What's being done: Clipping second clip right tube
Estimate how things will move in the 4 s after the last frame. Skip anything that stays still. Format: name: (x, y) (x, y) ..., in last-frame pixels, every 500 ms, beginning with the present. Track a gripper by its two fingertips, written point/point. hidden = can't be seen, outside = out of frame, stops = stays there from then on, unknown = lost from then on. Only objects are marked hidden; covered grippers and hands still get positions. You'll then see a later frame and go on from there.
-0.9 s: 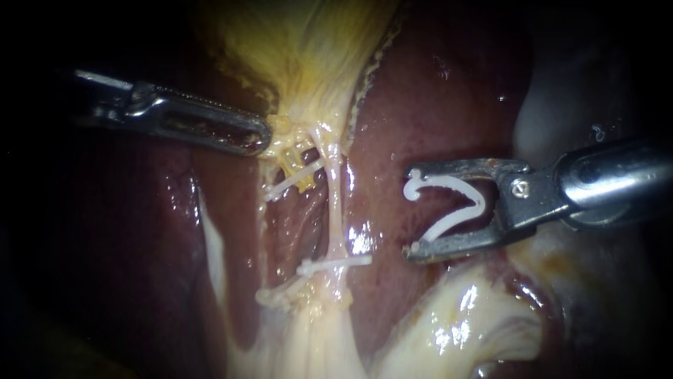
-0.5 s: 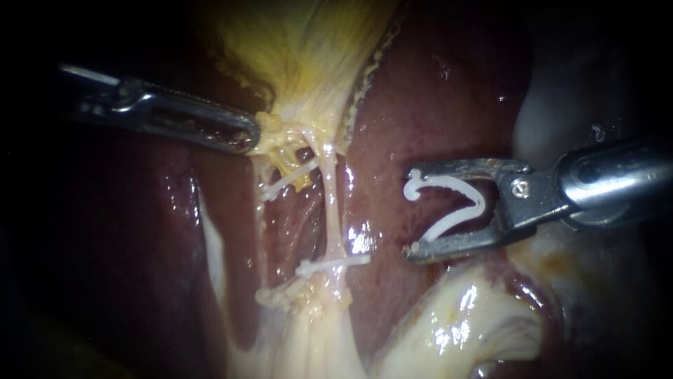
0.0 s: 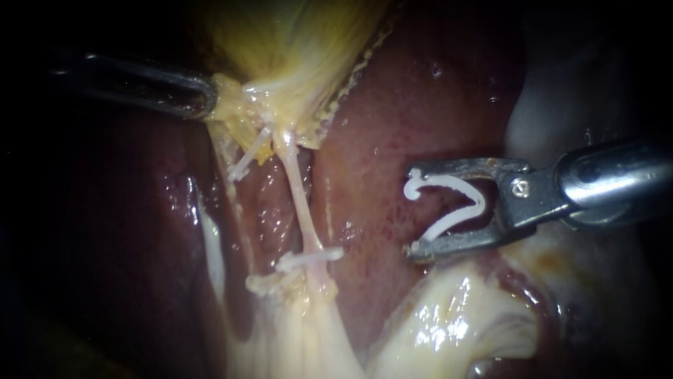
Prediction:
white polymer surgical clip: (446, 205) (430, 205) (386, 211) (349, 220) (324, 240) (301, 270) (297, 270) (292, 265) (286, 262)
pale pink tissue tube: (302, 208) (302, 208) (303, 210) (305, 211) (302, 213) (290, 215) stops
right gripper: (407, 173)/(406, 254) (391, 175)/(386, 252) (354, 187)/(342, 252) (322, 200)/(307, 257) (297, 223)/(284, 277) (269, 253)/(260, 308) (262, 261)/(256, 305) (256, 264)/(252, 296) (249, 266)/(248, 288)

